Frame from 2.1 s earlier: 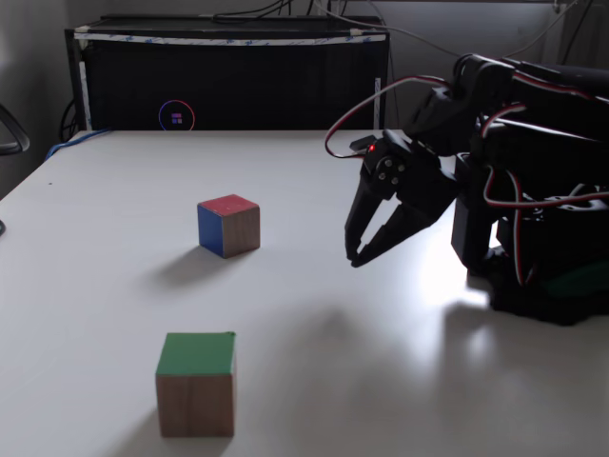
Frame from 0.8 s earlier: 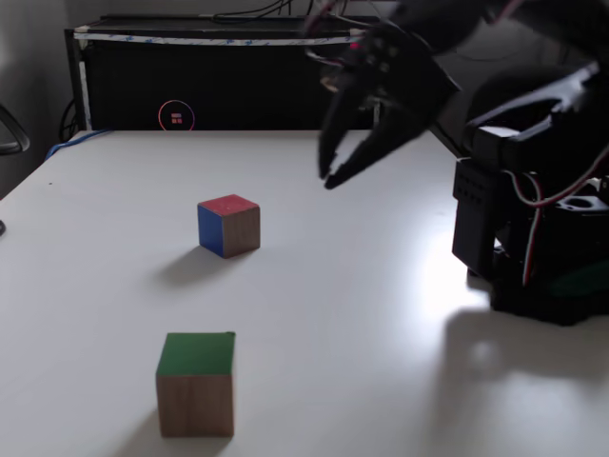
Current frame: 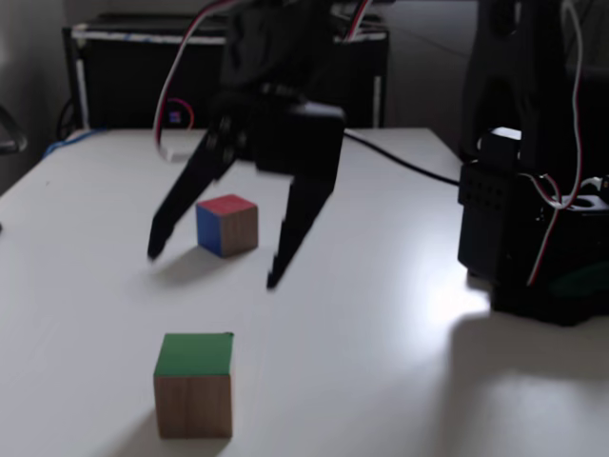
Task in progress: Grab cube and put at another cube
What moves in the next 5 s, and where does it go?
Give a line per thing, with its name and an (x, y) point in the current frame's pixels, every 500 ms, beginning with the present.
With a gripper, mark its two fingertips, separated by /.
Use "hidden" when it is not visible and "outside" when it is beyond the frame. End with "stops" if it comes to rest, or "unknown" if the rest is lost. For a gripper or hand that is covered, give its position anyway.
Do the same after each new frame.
green-topped wooden cube: (197, 385) (197, 385) (197, 385) (194, 383) (189, 341) (198, 200) (247, 140) (242, 144) (236, 155) (237, 160) (237, 167)
gripper: (265, 284)/(165, 266) (249, 351)/(139, 344) (239, 377)/(130, 373) (238, 401)/(158, 399) (224, 381)/(162, 378) (230, 216)/(176, 206) (272, 157)/(231, 147) (263, 163)/(226, 153) (254, 171)/(220, 163) (257, 175)/(224, 167) (257, 181)/(224, 174)

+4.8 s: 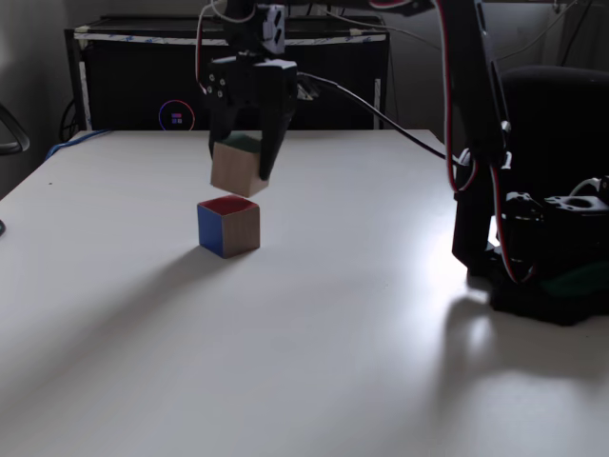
green-topped wooden cube: (241, 165) (233, 169) (229, 177) (229, 179) stops
gripper: (259, 179)/(226, 172) (252, 184)/(219, 177) (249, 191)/(215, 185) (250, 196)/(216, 190) (248, 199)/(200, 191) (256, 178)/(200, 170) (306, 171)/(227, 144) (290, 255)/(214, 220) (312, 282)/(295, 268) (365, 292)/(365, 292) (359, 279)/(359, 279)

